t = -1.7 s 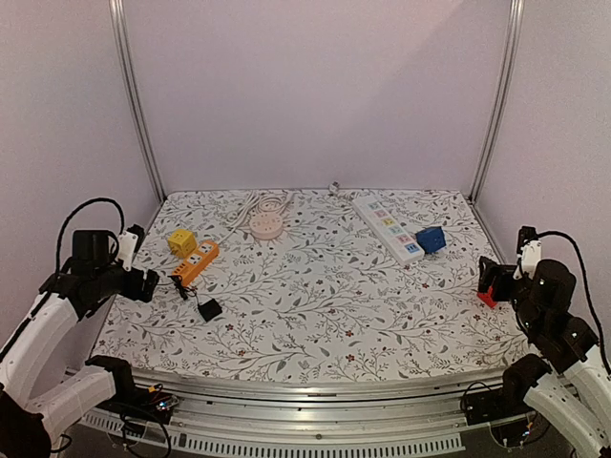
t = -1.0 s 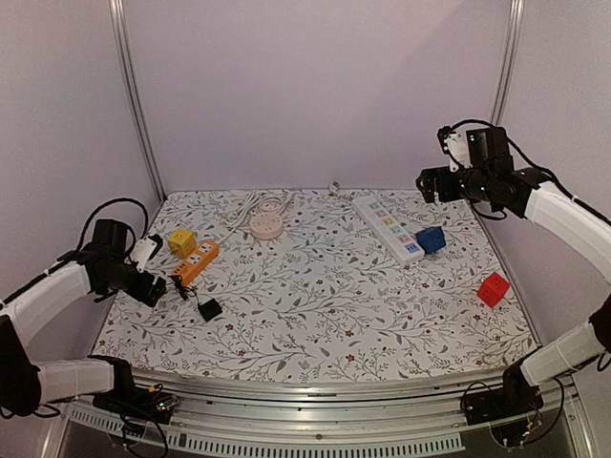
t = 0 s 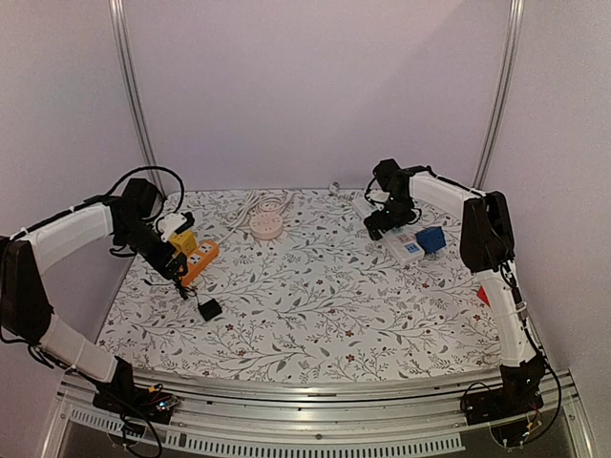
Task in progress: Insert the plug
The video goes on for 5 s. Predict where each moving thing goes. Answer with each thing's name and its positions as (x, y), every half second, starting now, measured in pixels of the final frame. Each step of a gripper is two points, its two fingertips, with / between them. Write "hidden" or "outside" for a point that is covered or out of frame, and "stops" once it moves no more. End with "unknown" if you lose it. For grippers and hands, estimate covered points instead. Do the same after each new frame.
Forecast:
white power strip: (388, 229) (388, 229) (386, 230) (353, 272) (337, 300) stops
blue cube plug: (431, 239) (431, 239) (431, 239) (431, 239) (431, 239) (431, 239) (431, 239) (430, 240) (401, 232) (350, 222) (322, 239)
pink round socket: (266, 225) (266, 225) (266, 225) (258, 227) (251, 228) stops
robot's left gripper: (164, 252)/(186, 273) (164, 252)/(186, 273) (166, 252)/(188, 274) (165, 251)/(187, 274) (165, 251)/(187, 274) (165, 250)/(187, 274) (166, 250)/(187, 274) (166, 250)/(187, 274) (164, 249)/(184, 274) (159, 200)/(168, 244) (271, 220)/(263, 277)
robot's right gripper: (372, 238)/(397, 224) (374, 237)/(399, 224) (381, 242)/(403, 234) (353, 288)/(365, 268) (358, 318)/(357, 292) (364, 239)/(380, 210) (424, 228)/(447, 216) (422, 247)/(439, 237) (420, 249)/(431, 240) (342, 240)/(345, 217) (317, 256)/(317, 231)

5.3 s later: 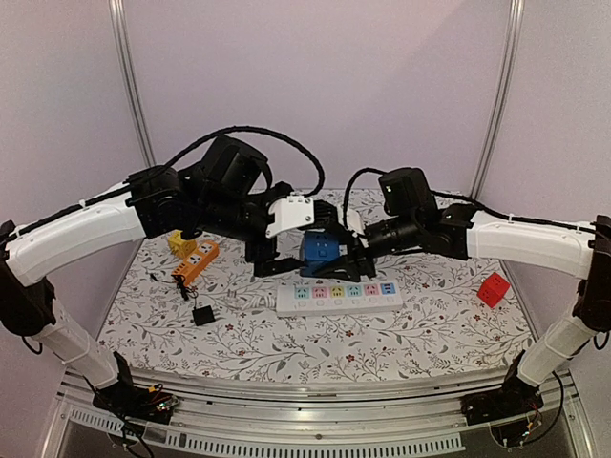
blue cube plug: (320, 254) (318, 246) (309, 238) (311, 233) (311, 231) (310, 239) (312, 246) (313, 248) (305, 260) (302, 277) (300, 282)
robot's left gripper: (303, 213)/(305, 265) (309, 226)/(313, 257) (300, 216)/(303, 248) (302, 208)/(306, 242) (301, 208)/(306, 239) (300, 198)/(302, 248) (305, 223)/(300, 268) (312, 229)/(309, 261) (305, 232)/(304, 261) (303, 268)/(302, 290) (300, 267)/(297, 288)
robot's right gripper: (314, 272)/(313, 245) (311, 265)/(310, 237) (324, 267)/(321, 220) (320, 250)/(317, 211) (316, 248)/(313, 225) (317, 262)/(320, 234) (320, 270)/(322, 241) (319, 268)/(322, 238) (335, 267)/(345, 224) (368, 258)/(388, 238) (369, 263)/(387, 242)

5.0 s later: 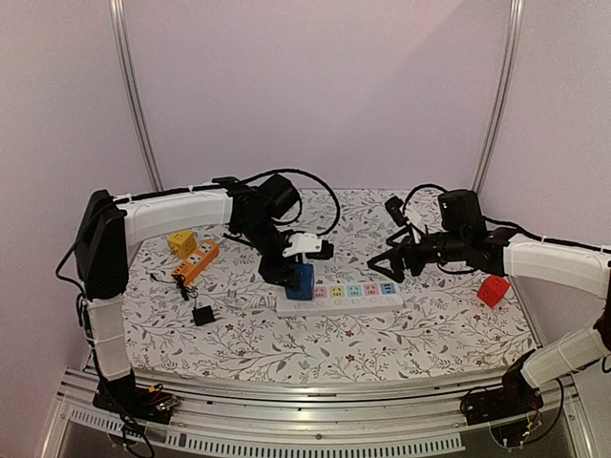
robot's left gripper: (300, 267)/(297, 288) (299, 267)/(296, 288) (302, 267)/(299, 287) (300, 274)/(298, 294) (299, 278)/(297, 298) (301, 273)/(299, 295) (296, 269)/(294, 300) (264, 210)/(272, 241) (163, 200)/(187, 216) (169, 220)/(192, 233) (171, 229)/(189, 240)
robot's right gripper: (369, 264)/(387, 242) (369, 267)/(386, 244) (371, 267)/(387, 244) (371, 267)/(387, 244) (372, 265)/(389, 241) (374, 264)/(390, 240) (376, 258)/(393, 235) (379, 233)/(401, 215) (378, 227)/(403, 216) (372, 227)/(398, 218) (370, 230)/(396, 220)

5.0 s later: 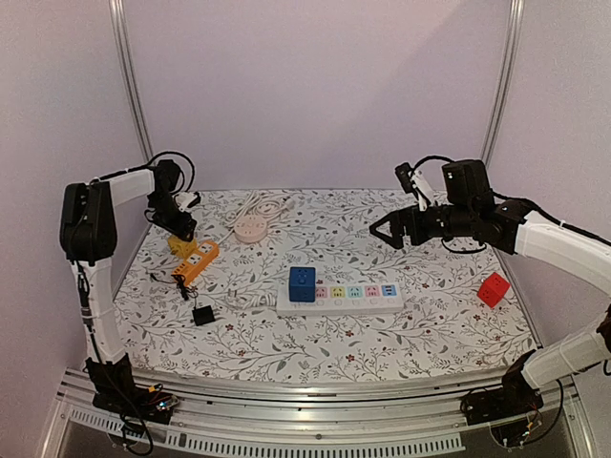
yellow cube plug: (182, 242) (188, 229) (195, 216) (226, 175) (274, 226) (299, 225) (302, 219) (302, 221) (317, 242) (335, 275) (340, 277)
robot's left gripper: (171, 229)/(189, 240) (174, 237)/(186, 244) (186, 208)/(198, 216) (222, 161)/(227, 180) (276, 208)/(267, 239) (300, 204)/(296, 238) (302, 200)/(300, 234) (301, 202)/(301, 236) (236, 198)/(252, 241) (159, 244)/(188, 257) (136, 251)/(166, 253)
robot's right gripper: (370, 230)/(396, 220) (368, 232)/(394, 221) (372, 226)/(394, 209) (366, 216)/(371, 172) (356, 244)/(350, 185) (323, 237)/(329, 190) (302, 244)/(311, 204) (304, 246)/(307, 215) (331, 246)/(336, 219) (345, 288)/(343, 265) (346, 287)/(344, 267)

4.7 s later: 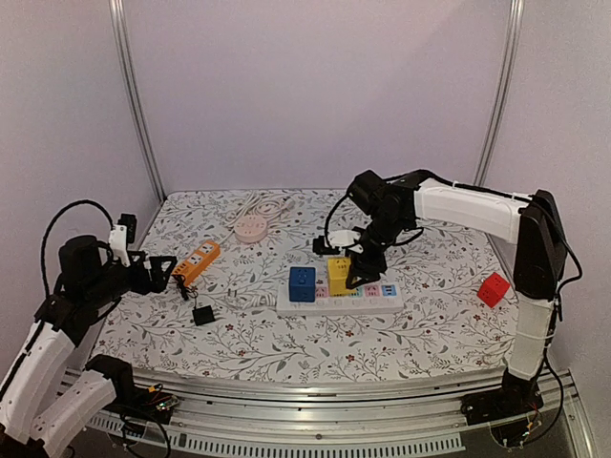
robot's left gripper: (146, 254)/(176, 259) (135, 250)/(165, 251) (136, 251)/(166, 252) (137, 251)/(166, 253) (137, 251)/(167, 253) (137, 251)/(167, 253) (137, 250)/(167, 253) (141, 242)/(170, 248) (142, 240)/(171, 248) (143, 242)/(172, 250) (144, 241)/(174, 252)
robot's right gripper: (348, 287)/(346, 266) (344, 288)/(342, 269) (347, 290)/(346, 270) (348, 292)/(346, 274) (347, 295)/(346, 276) (347, 300)/(348, 274) (350, 266)/(353, 229) (465, 231)/(498, 235) (490, 265)/(519, 280) (485, 279)/(509, 294) (482, 277)/(499, 289)

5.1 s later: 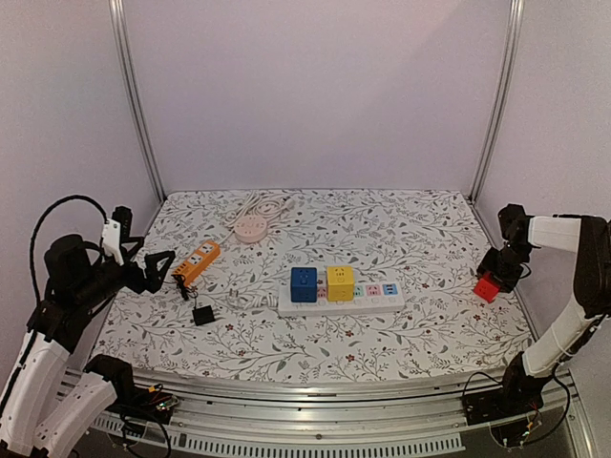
red cube plug: (489, 285) (439, 229) (394, 201) (376, 190) (378, 189) (377, 193) (381, 231) (390, 267) (401, 268) (405, 261) (404, 232)
robot's left gripper: (145, 240)/(175, 254) (170, 218)/(192, 254) (299, 193)/(303, 256) (342, 164)/(351, 229) (364, 165)/(369, 226) (370, 170)/(373, 206) (357, 222)/(355, 266) (382, 253)/(381, 291) (390, 241)/(389, 280) (393, 237)/(392, 275) (393, 224)/(392, 272)
robot's right gripper: (480, 277)/(497, 288) (437, 230)/(455, 235) (382, 192)/(395, 184) (374, 196)/(385, 183) (373, 197)/(385, 184) (375, 194)/(386, 182) (432, 238)/(422, 181) (419, 253)/(388, 206) (448, 273)/(404, 223) (418, 275)/(391, 245) (414, 266)/(392, 236)

